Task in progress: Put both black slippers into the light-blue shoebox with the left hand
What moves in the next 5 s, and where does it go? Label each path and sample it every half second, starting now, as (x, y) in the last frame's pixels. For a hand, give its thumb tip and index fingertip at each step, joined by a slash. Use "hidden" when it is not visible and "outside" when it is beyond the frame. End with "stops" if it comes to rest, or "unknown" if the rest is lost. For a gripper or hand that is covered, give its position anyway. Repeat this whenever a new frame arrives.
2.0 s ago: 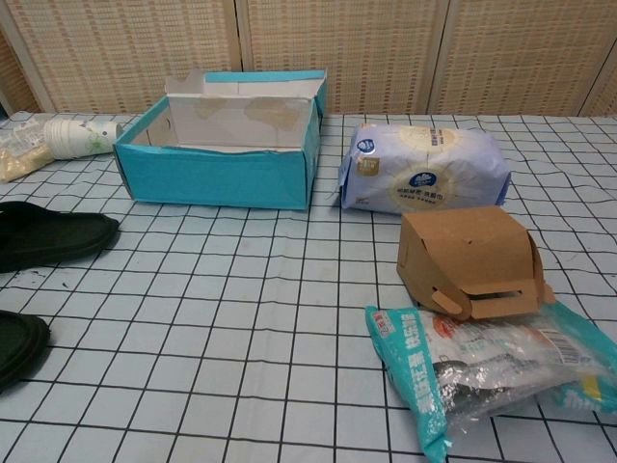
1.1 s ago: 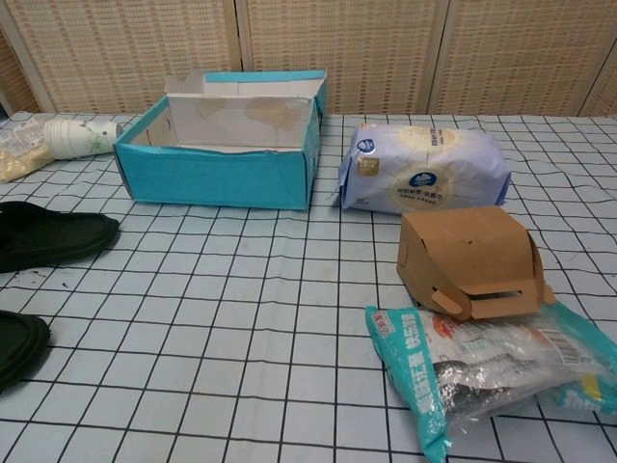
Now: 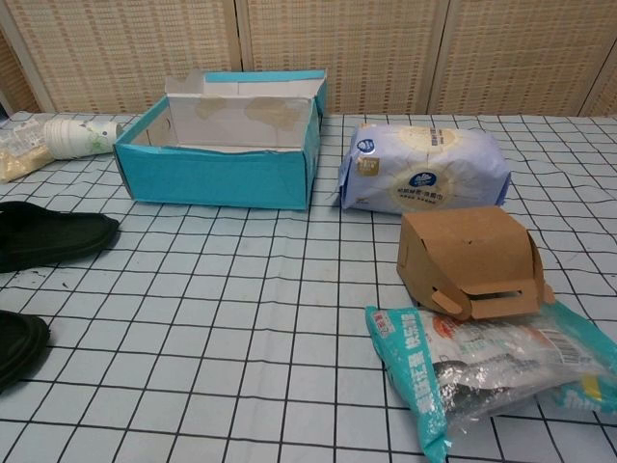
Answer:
black slipper: (17, 349) (14, 343) (22, 304) (36, 215) (118, 105) (240, 70) (284, 84) (278, 112) (241, 123) (217, 142) (217, 173)
light-blue shoebox: (223, 148) (223, 148) (223, 148) (223, 148) (223, 148) (223, 148) (223, 148) (223, 148) (223, 149) (216, 153) (219, 164)
left robot hand: outside outside outside outside (73, 95)/(150, 55) (197, 79)/(252, 48) (259, 91)/(295, 68) (260, 118)/(292, 98) (228, 131)/(259, 114) (208, 149)/(239, 134) (215, 178)/(247, 168)

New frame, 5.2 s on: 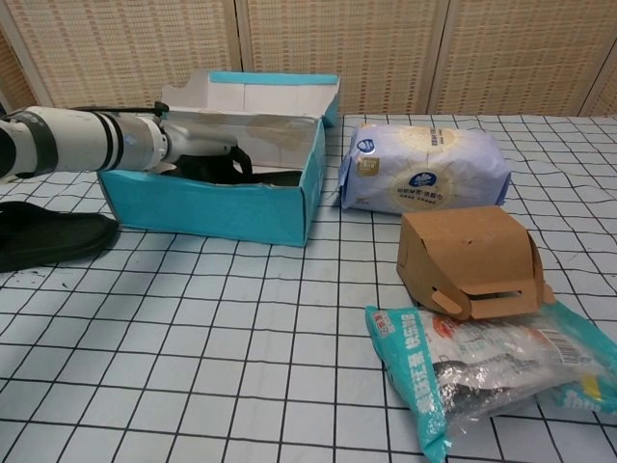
black slipper: (217, 183) (202, 193) stops
black slipper: (40, 237) (30, 245) (27, 247) (27, 247) (27, 247) (27, 247) (27, 245) (24, 266) (19, 301) stops
light-blue shoebox: (221, 168) (200, 177) stops
left robot hand: (217, 187)/(250, 179) (193, 195)/(240, 177) (186, 186)/(245, 144) (147, 176)/(199, 119) (11, 203)/(72, 137) (0, 243)/(41, 198) (0, 246)/(29, 214) (0, 245)/(26, 216) outside outside outside

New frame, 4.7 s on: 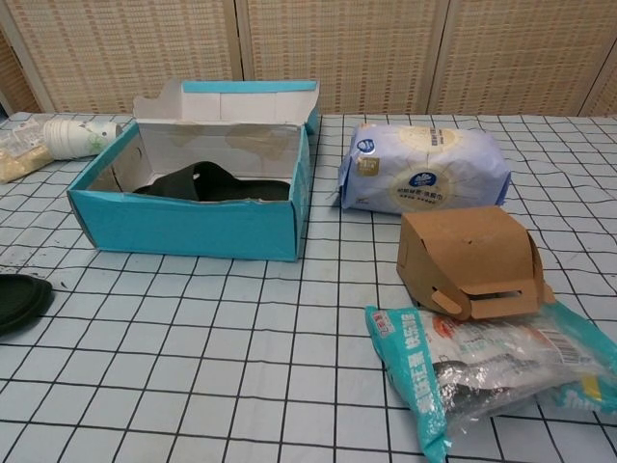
black slipper: (205, 193) (205, 193) (205, 193) (205, 193) (205, 193) (205, 193) (205, 193) (196, 194) (186, 196) (210, 191) (210, 191)
black slipper: (18, 302) (18, 302) (19, 273) hidden (21, 123) (183, 34) (220, 79) (201, 131) (193, 171) (201, 159) (204, 151)
light-blue shoebox: (200, 178) (200, 178) (200, 178) (200, 178) (200, 178) (200, 178) (200, 178) (193, 178) (183, 178) (196, 177) (196, 177)
left robot hand: outside outside outside outside outside (152, 52)/(188, 19) (184, 96)/(222, 63) (173, 152)/(211, 127) (175, 194)/(214, 174) (180, 152)/(260, 106) (178, 109)/(228, 80)

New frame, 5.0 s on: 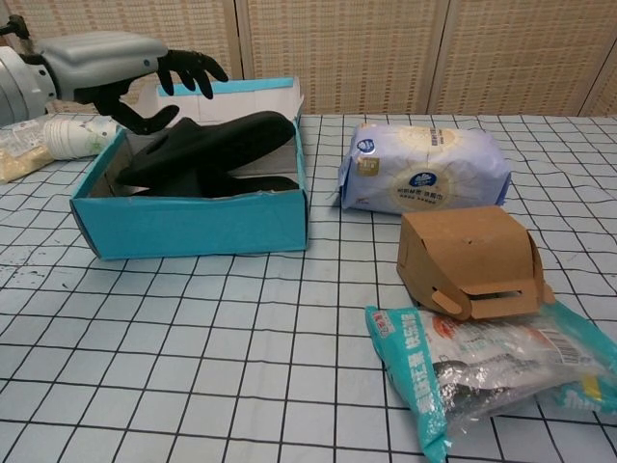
black slipper: (210, 191) (210, 191) (210, 191) (210, 191) (210, 189) (206, 187) (201, 187) (198, 187) (198, 187) (197, 186) (174, 186)
black slipper: (204, 151) (204, 151) (206, 151) (207, 152) (207, 155) (197, 162) (192, 165) (189, 159) (187, 155) (186, 151) (170, 163)
light-blue shoebox: (196, 177) (196, 177) (196, 177) (196, 177) (195, 175) (192, 170) (188, 169) (186, 170) (186, 170) (185, 169) (163, 168)
left robot hand: (178, 109)/(228, 80) (165, 165)/(221, 121) (160, 184)/(220, 133) (161, 187)/(225, 137) (169, 189)/(233, 146) (183, 195)/(242, 171) (183, 198)/(241, 176) (180, 187)/(241, 147) (163, 176)/(231, 118) (158, 179)/(214, 124) (142, 191)/(199, 154)

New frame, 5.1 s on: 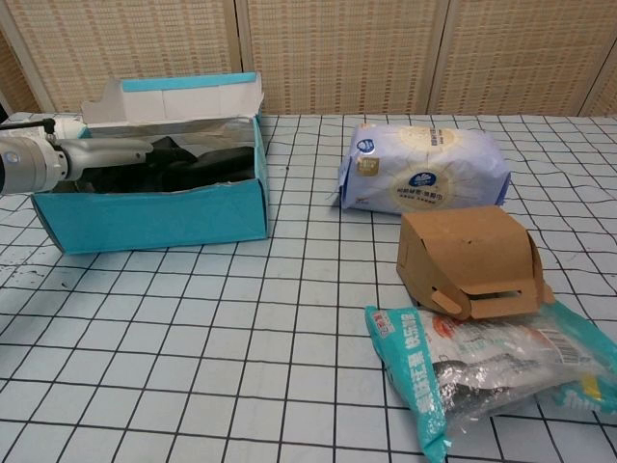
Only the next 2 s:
black slipper: (168, 186) (163, 187) (168, 188) (186, 190) (193, 191)
black slipper: (166, 166) (163, 168) (165, 165) (177, 160) (181, 157)
light-blue shoebox: (157, 168) (153, 169) (157, 171) (173, 173) (179, 174)
left robot hand: (138, 194)/(196, 160) (136, 202)/(194, 178) (132, 198)/(192, 170) (131, 171)/(201, 116) (55, 135)/(123, 92)

